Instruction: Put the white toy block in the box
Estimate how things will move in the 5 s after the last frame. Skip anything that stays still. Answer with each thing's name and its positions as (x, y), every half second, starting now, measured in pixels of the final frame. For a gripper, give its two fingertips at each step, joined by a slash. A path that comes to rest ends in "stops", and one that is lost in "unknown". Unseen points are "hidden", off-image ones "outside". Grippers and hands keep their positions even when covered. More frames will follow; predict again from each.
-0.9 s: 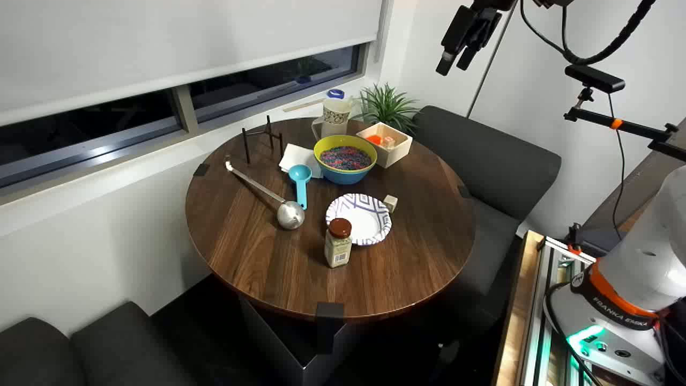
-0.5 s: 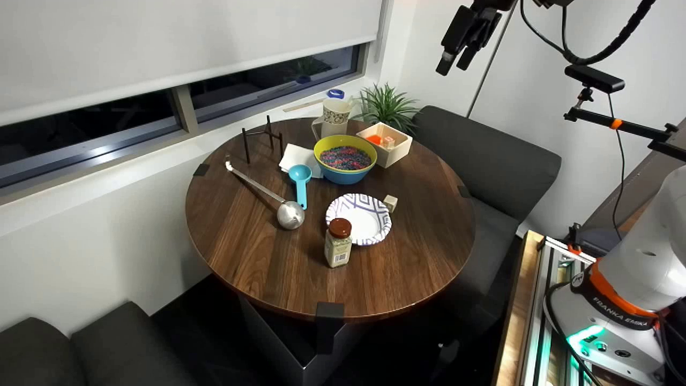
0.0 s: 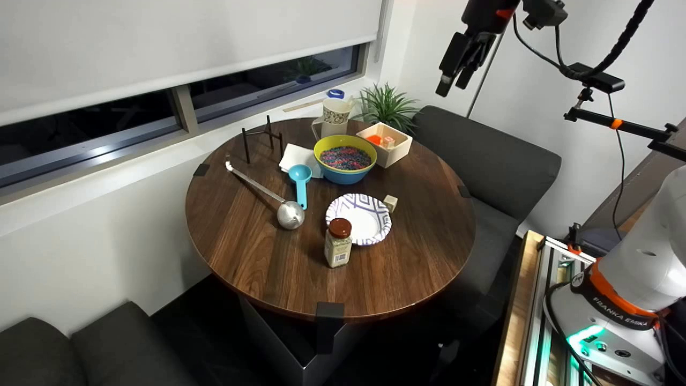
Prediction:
white toy block: (390, 203) (390, 203) (390, 203) (390, 203) (390, 203) (390, 203) (390, 203) (392, 158) (394, 120) (392, 124) (387, 137)
gripper: (459, 87)/(442, 95) (452, 127)/(435, 136) (437, 161)/(420, 171) (423, 179)/(409, 191) (415, 192)/(402, 207) (402, 187)/(392, 205) (397, 195)/(391, 206) (396, 168)/(391, 173) (400, 118)/(394, 122) (398, 126)/(392, 129) (393, 137)/(386, 141)

